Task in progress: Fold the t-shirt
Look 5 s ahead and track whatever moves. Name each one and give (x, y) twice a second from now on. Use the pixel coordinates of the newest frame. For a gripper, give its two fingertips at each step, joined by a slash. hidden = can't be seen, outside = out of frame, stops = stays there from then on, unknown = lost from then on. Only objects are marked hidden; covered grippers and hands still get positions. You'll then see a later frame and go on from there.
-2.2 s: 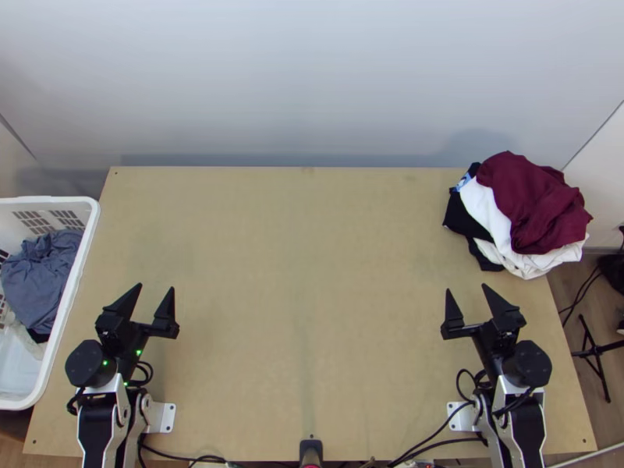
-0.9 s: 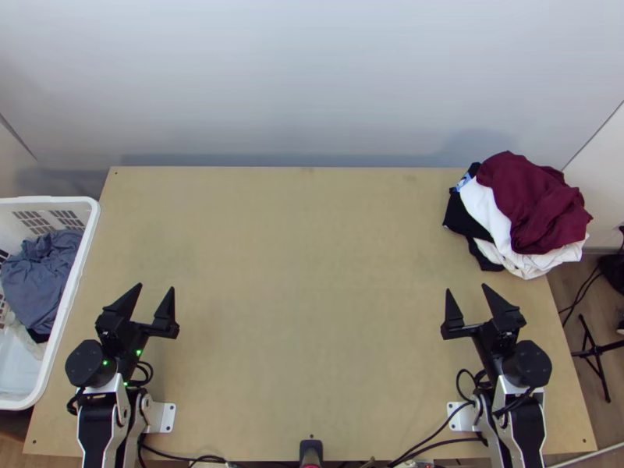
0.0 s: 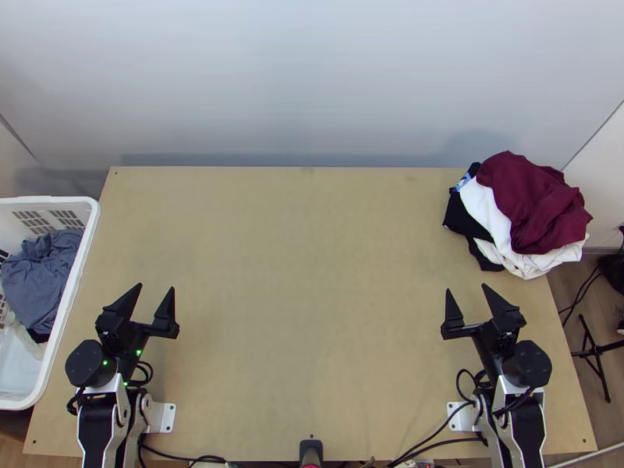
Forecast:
robot's left gripper: (147, 287)/(180, 292) (147, 287)/(180, 292) (132, 282)/(168, 286) (118, 265)/(155, 265) (104, 214)/(141, 209) (108, 176)/(146, 172) (112, 179)/(150, 176) (44, 219)/(81, 207) (3, 254)/(38, 239) (15, 264)/(45, 250) (46, 264)/(73, 251)
robot's right gripper: (446, 289)/(485, 283) (446, 288)/(484, 284) (469, 273)/(509, 273) (492, 224)/(536, 227) (479, 165)/(524, 167) (430, 165)/(469, 166) (399, 191)/(436, 186) (358, 240)/(390, 225) (329, 265)/(359, 242) (319, 270)/(349, 247) (315, 265)/(346, 244)

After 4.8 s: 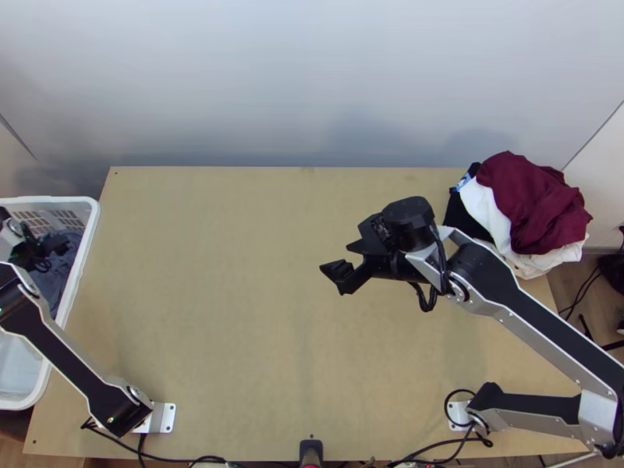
blue-grey t-shirt: (41, 277) (41, 277) (42, 262) (40, 239) (85, 217) (167, 240) (235, 249) (299, 259) stops
robot's left gripper: (35, 265)/(62, 252) (59, 269)/(82, 258) (44, 237)/(44, 237) (3, 199)/(3, 199) (76, 181)/(76, 181) (206, 219)/(206, 219) (306, 245)/(306, 245) (353, 237)/(366, 244) (267, 232)/(297, 239) (245, 245)/(276, 255) (225, 259)/(257, 269)
robot's right gripper: (316, 267)/(346, 245) (313, 263)/(344, 242) (311, 260)/(341, 239) (311, 258)/(342, 236) (328, 261)/(359, 241) (368, 271)/(399, 255) (401, 286)/(433, 273) (409, 297)/(442, 286) (403, 296)/(434, 284) (372, 303)/(399, 286) (358, 304)/(382, 284)

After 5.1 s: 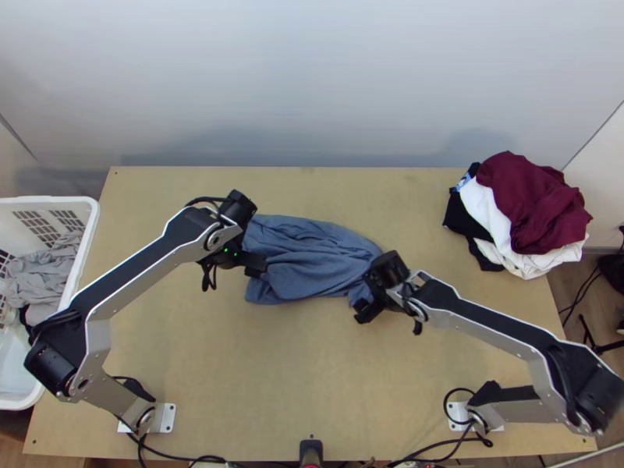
blue-grey t-shirt: (303, 259) (298, 256) (303, 248) (319, 237) (327, 235) (328, 236) (329, 235) (320, 234) (295, 227) (311, 237) (312, 239)
robot's left gripper: (221, 261)/(254, 270) (211, 270)/(244, 280) (210, 292)/(242, 305) (230, 294)/(259, 310) (280, 290)/(303, 317) (301, 277)/(321, 304) (315, 284)/(315, 284) (273, 270)/(273, 270) (201, 233)/(201, 233) (207, 264)/(229, 262) (227, 293)/(249, 302)
robot's right gripper: (357, 302)/(379, 283) (363, 265)/(364, 265) (364, 187)/(364, 186) (361, 135)/(362, 135) (362, 141)/(363, 140) (369, 145)/(369, 145) (373, 138)/(373, 138) (380, 135)/(381, 135) (383, 135)/(384, 135) (380, 141)/(381, 141) (383, 148)/(383, 148)

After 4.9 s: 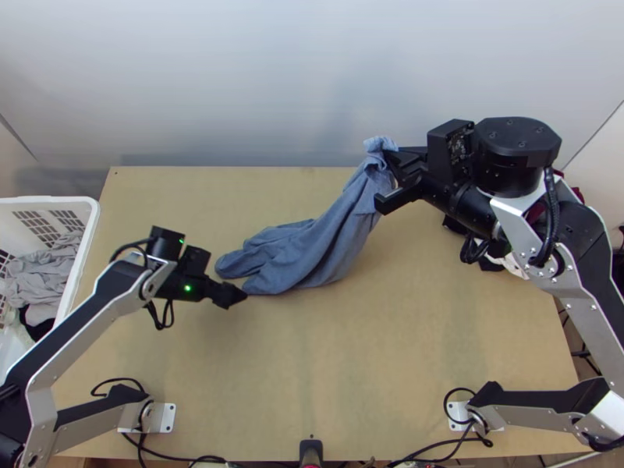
blue-grey t-shirt: (312, 239) (313, 239) (317, 240) (333, 249) (352, 256) (356, 233) (351, 235) (349, 243) stops
robot's left gripper: (225, 290)/(247, 297) (242, 290)/(265, 304) (258, 275)/(273, 283) (267, 278)/(267, 278) (249, 250)/(249, 250) (215, 196)/(215, 196) (201, 224)/(225, 215) (238, 274)/(263, 281) (271, 290)/(292, 315) (283, 286)/(298, 317) (284, 280)/(295, 301)
robot's right gripper: (382, 147)/(383, 147) (386, 148)/(387, 148) (390, 154)/(390, 154) (391, 188)/(392, 188) (438, 162)/(438, 162) (431, 91)/(432, 92) (412, 113)/(413, 113) (397, 143)/(397, 143) (406, 154)/(406, 154) (416, 155)/(416, 155) (417, 152)/(418, 152)

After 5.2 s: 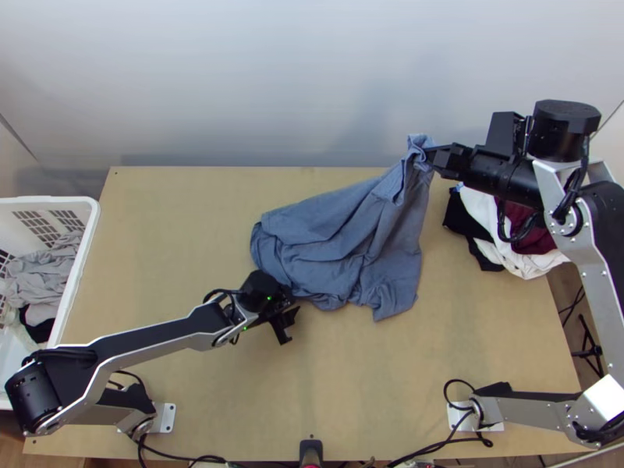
blue-grey t-shirt: (353, 242) (354, 241) (354, 240) (356, 239) (358, 236) (360, 234) (356, 205) (359, 178) (371, 193) (368, 214) (365, 234)
robot's left gripper: (292, 291)/(300, 308) (294, 295)/(294, 295) (290, 297)/(296, 308) (296, 287)/(305, 305) (295, 294)/(295, 294) (239, 247)/(239, 247) (154, 199)/(154, 199) (118, 200)/(118, 200) (134, 228)/(168, 237) (195, 270)/(221, 289) (234, 302)/(255, 326)
robot's right gripper: (419, 148)/(419, 148) (422, 142)/(422, 142) (423, 141)/(423, 141) (428, 141)/(429, 141) (432, 136)/(432, 136) (438, 127)/(438, 127) (481, 69)/(481, 69) (504, 41)/(504, 42) (484, 57)/(485, 57) (456, 94)/(456, 95) (436, 143)/(437, 143)

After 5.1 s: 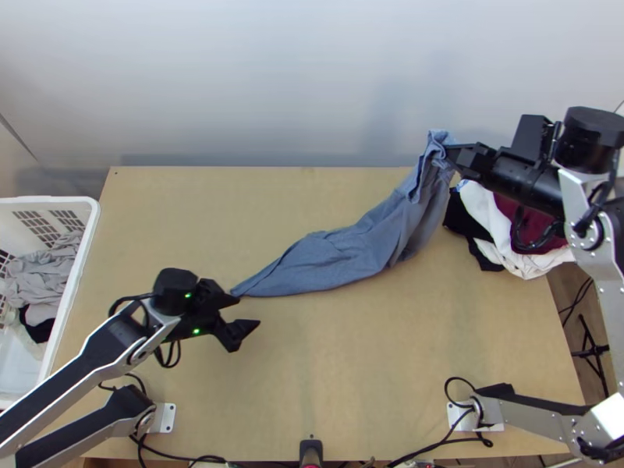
blue-grey t-shirt: (365, 238) (396, 229) (428, 220) (398, 221) (381, 234) (381, 242) stops
robot's left gripper: (238, 301)/(260, 325) (245, 291)/(268, 315) (261, 290)/(283, 315) (264, 285)/(286, 309) (258, 285)/(282, 308) (247, 283)/(272, 305) (239, 282)/(265, 302) stops
robot's right gripper: (436, 145)/(437, 145) (462, 104)/(463, 104) (502, 11)/(502, 12) (395, 63)/(395, 64) (337, 117)/(350, 125) (377, 139)/(404, 148) (412, 254)/(440, 235) (425, 299)/(443, 272) (428, 305)/(444, 280) (429, 302)/(445, 279) (433, 294)/(443, 281)

